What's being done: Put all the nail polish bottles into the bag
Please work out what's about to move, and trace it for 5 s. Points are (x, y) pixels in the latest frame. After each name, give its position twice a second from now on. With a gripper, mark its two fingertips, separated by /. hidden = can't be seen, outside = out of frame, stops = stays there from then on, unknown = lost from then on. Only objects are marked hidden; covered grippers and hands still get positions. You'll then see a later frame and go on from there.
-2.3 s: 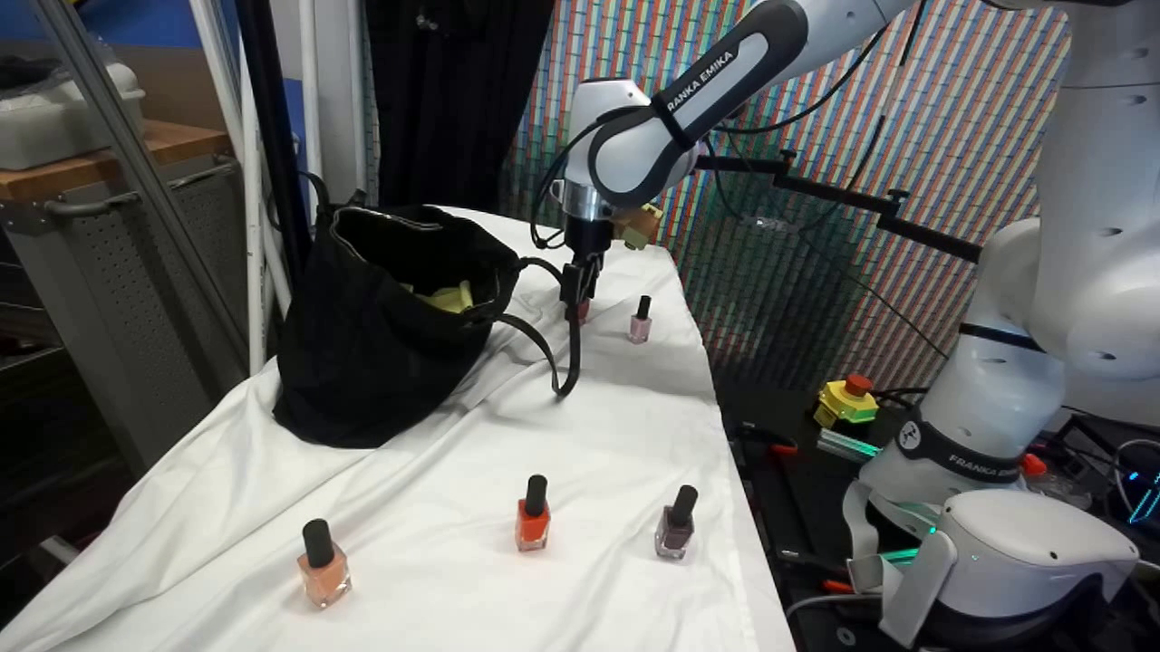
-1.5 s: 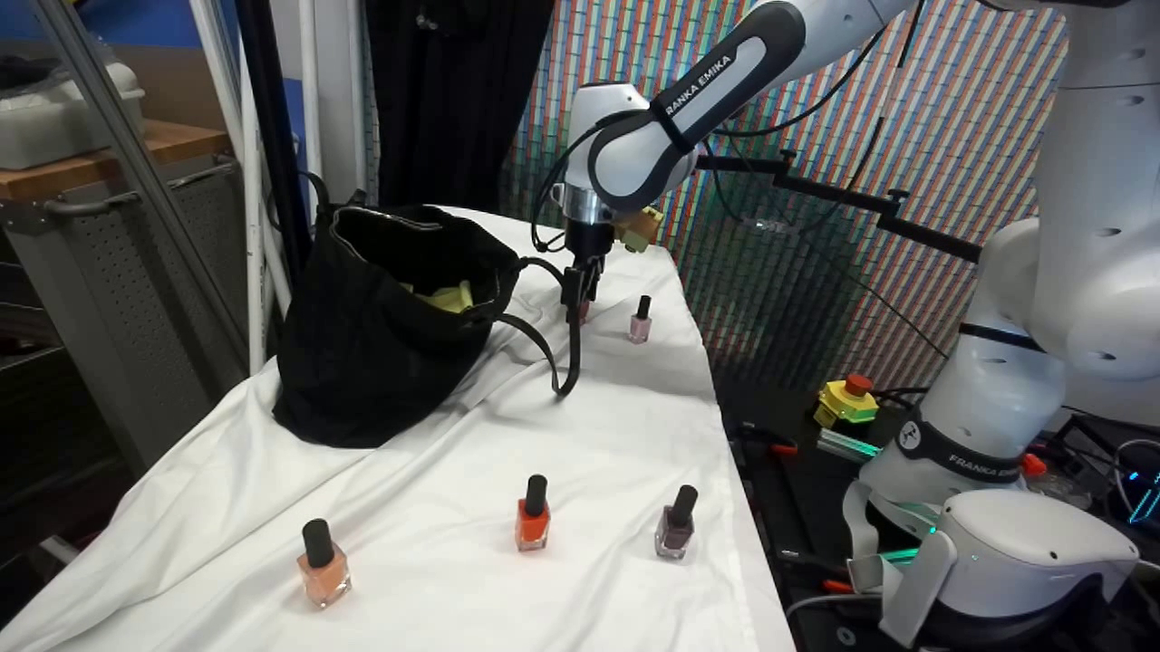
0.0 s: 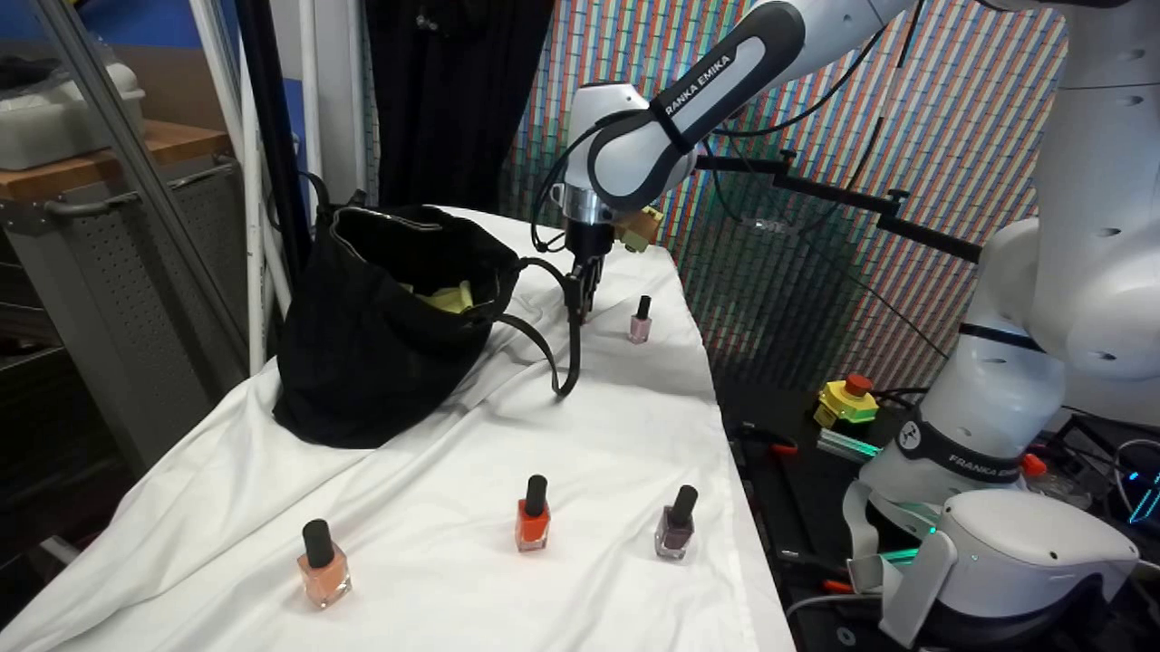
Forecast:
coral red nail polish bottle: (578, 302) (574, 297) (569, 288) (563, 256) (529, 237) (483, 240) (455, 241) hidden hidden hidden hidden
gripper: (586, 309)/(576, 323) (583, 312)/(576, 322) (578, 298)/(572, 310) (570, 263)/(565, 276) (537, 239)/(532, 254) (492, 240)/(486, 257) (454, 242)/(445, 264) (459, 216)/(441, 254) (526, 190)/(508, 221) (574, 180)/(555, 207) (611, 207)/(587, 232)

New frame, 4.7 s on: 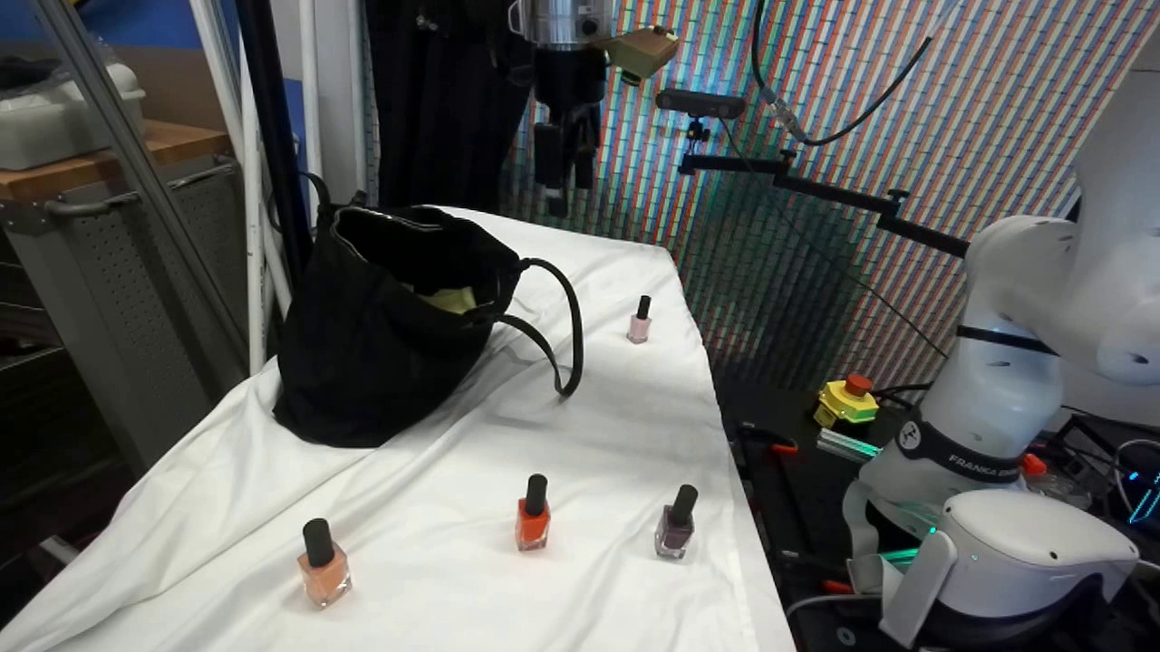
gripper: (584, 188)/(561, 214) (643, 222)/(618, 245) (657, 243)/(629, 262) (653, 262)/(620, 276) (651, 282)/(615, 294) (667, 298)/(630, 310) (669, 311)/(632, 322) (666, 321)/(628, 333) stops

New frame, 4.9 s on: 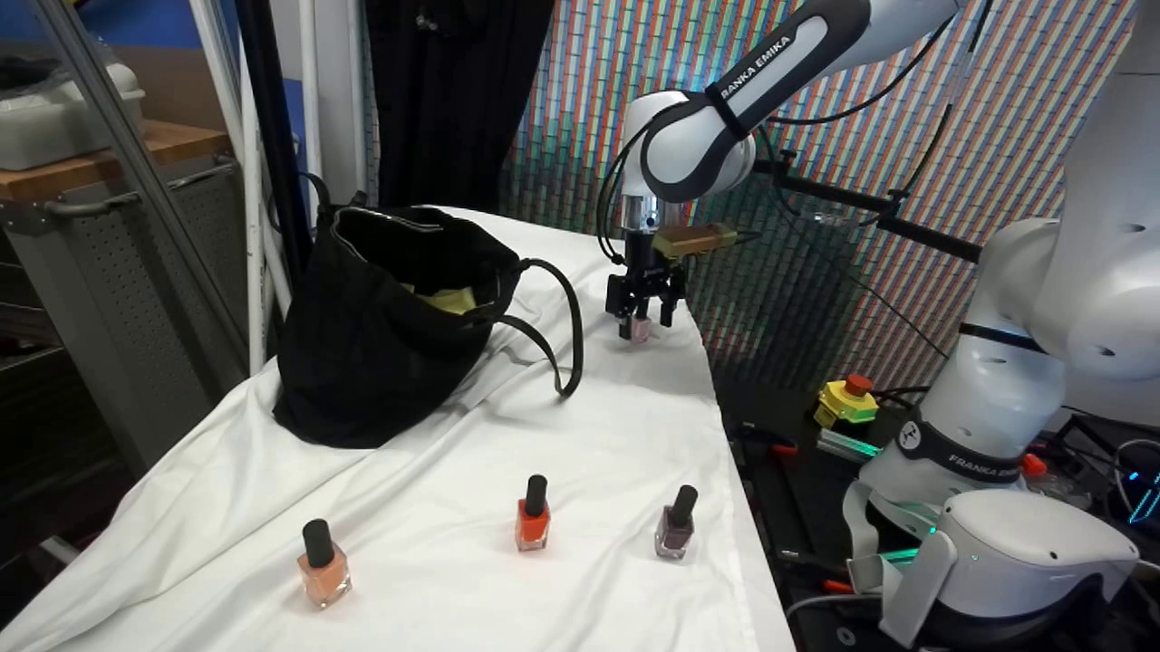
pale pink nail polish bottle: (640, 321) (640, 321) (640, 321) (616, 293) (593, 265) (562, 240) (524, 234) (484, 242) (477, 266) (478, 293) (478, 302)
gripper: (665, 326)/(627, 338) (657, 334)/(636, 341) (655, 336)/(639, 341) (650, 319)/(635, 326) (614, 279)/(599, 286) (580, 252)/(565, 261) (543, 243)/(529, 255) (507, 251)/(494, 265) (484, 247)/(461, 274) (485, 232)/(454, 266) (509, 240)/(476, 279)

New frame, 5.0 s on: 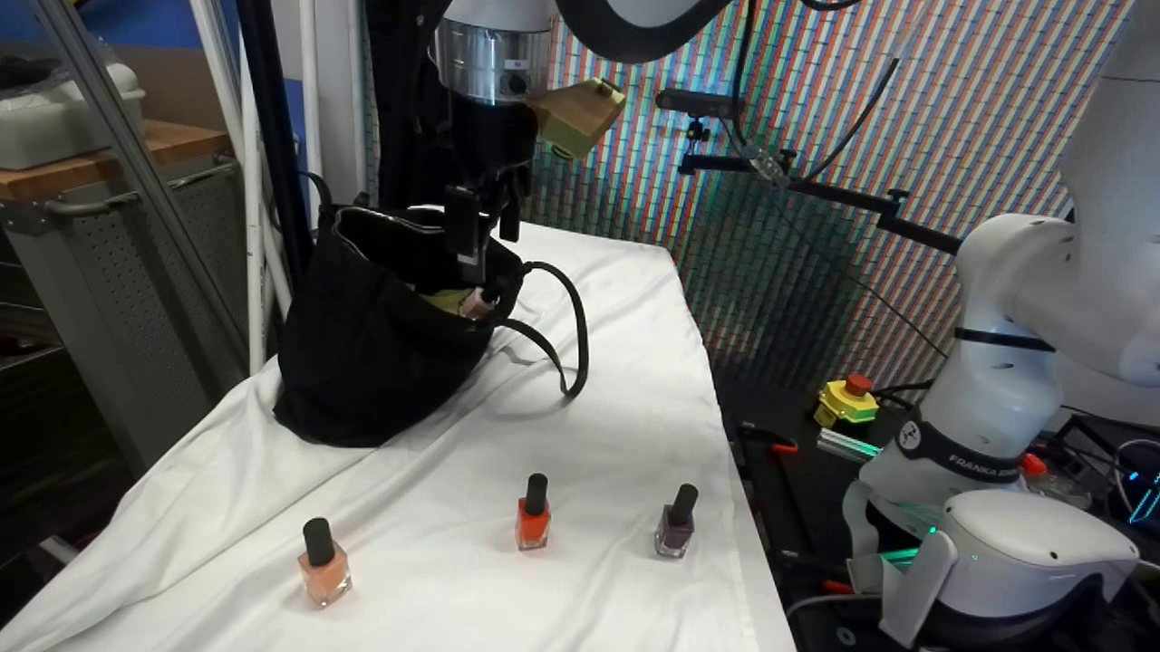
gripper: (509, 240)/(476, 279) (550, 268)/(520, 313) (592, 312)/(571, 365) (624, 357)/(608, 415) (636, 406)/(620, 470) (633, 429)/(610, 492) (636, 442)/(618, 506) (641, 451)/(633, 517) (646, 464)/(647, 532) (653, 482)/(661, 556) (654, 483)/(662, 557)

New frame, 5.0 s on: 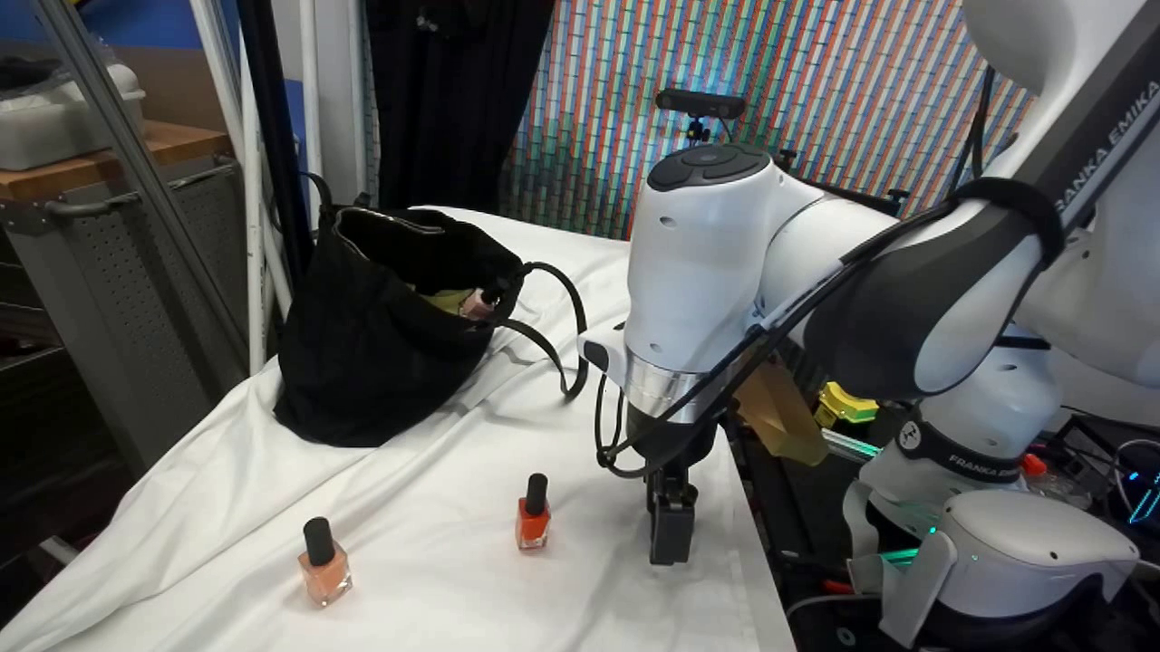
gripper: (654, 483)/(662, 557) (654, 484)/(664, 558) (655, 495)/(666, 570) (656, 499)/(668, 574) (656, 504)/(670, 578) (655, 503)/(670, 578) (654, 503)/(670, 578) (654, 502)/(672, 580) (658, 503)/(677, 583) (664, 498)/(683, 577) (670, 500)/(690, 580)

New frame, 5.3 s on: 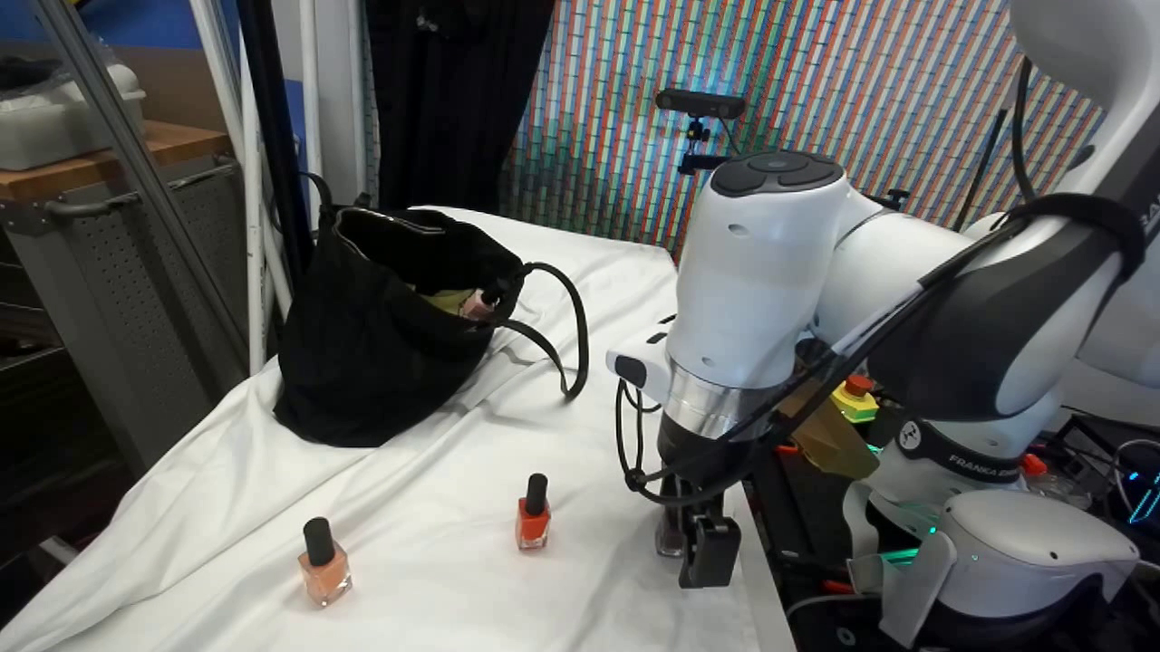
dark purple nail polish bottle: (676, 523) (677, 522) (678, 520) (676, 512) (618, 419) (560, 325) (503, 243) (455, 228) (420, 217) hidden hidden
gripper: (670, 501)/(691, 580) (672, 512)/(688, 575) (676, 529)/(684, 563) (675, 516)/(683, 550) (637, 456)/(638, 490) (567, 342)/(559, 366) (515, 240)/(500, 256) (462, 222)/(442, 235) (426, 228)/(404, 240) (421, 216)/(374, 241) (423, 211)/(370, 241)

